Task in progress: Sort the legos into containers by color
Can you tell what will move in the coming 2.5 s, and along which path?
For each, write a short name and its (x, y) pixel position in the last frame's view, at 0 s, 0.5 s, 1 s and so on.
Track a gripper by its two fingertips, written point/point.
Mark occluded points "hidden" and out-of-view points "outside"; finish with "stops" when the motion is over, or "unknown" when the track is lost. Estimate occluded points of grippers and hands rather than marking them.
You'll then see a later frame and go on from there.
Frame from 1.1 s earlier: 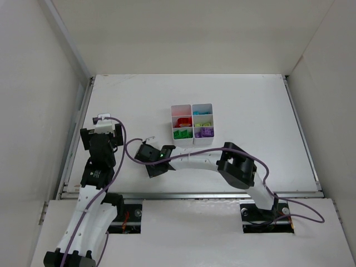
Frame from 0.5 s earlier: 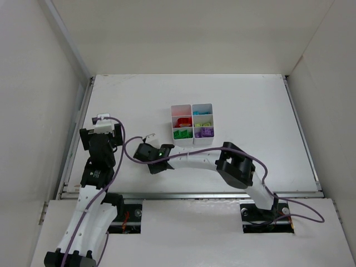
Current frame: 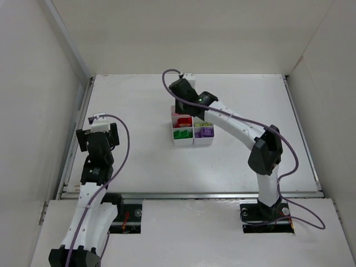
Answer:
robot's left gripper: (85, 136)/(108, 132) (85, 139)/(107, 135) (90, 137)/(111, 134) (96, 122)/(118, 123) (98, 93)/(120, 92) (104, 91)/(125, 89)
robot's right gripper: (179, 108)/(181, 108) (182, 110)/(184, 110) (177, 109)/(191, 108) (266, 73)/(282, 81) (268, 74)/(287, 82) (271, 73)/(290, 80)

